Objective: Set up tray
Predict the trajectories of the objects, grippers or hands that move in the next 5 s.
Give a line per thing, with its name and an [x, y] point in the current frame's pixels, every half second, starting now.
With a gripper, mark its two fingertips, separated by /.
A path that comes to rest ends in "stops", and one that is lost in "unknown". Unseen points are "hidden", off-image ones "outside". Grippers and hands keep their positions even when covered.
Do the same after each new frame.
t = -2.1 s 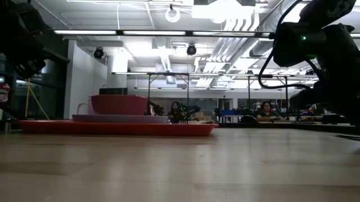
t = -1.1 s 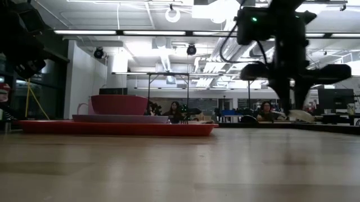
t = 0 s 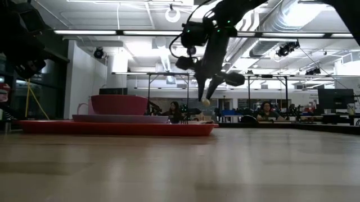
wooden utensil: [205, 102] [199, 105] [199, 110] [202, 119] [204, 121] stops
robot's right gripper: [200, 102]/[203, 102] [194, 106]/[196, 107] [192, 108]/[195, 109] [197, 120]/[200, 120] [199, 123]/[202, 124] [199, 123]/[204, 124] [196, 122]/[204, 124] [194, 120]/[201, 122] [194, 92]/[201, 94] [223, 74]/[229, 75] [229, 56]/[234, 57]

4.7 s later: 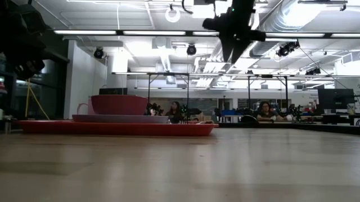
robot's left gripper: [48, 55]/[42, 43] [46, 54]/[39, 43] [50, 37]/[41, 25] [51, 22]/[40, 9] [52, 27]/[39, 14] [52, 27]/[38, 13] [52, 25]/[39, 13] [51, 25]/[37, 12] [53, 28]/[39, 16] [55, 28]/[42, 18] [53, 25]/[38, 15]
robot's right gripper: [225, 64]/[231, 65] [234, 59]/[239, 61] [249, 61]/[254, 65] [260, 61]/[263, 67] [266, 46]/[267, 53] [266, 42]/[267, 49] [260, 21]/[260, 29] [269, 36]/[267, 45] [272, 34]/[271, 42] [277, 43]/[276, 50] [277, 43]/[276, 49]

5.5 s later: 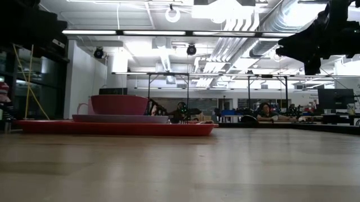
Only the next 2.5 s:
robot's left gripper: [63, 20]/[50, 11] [68, 31]/[55, 23] [67, 37]/[55, 29] stops

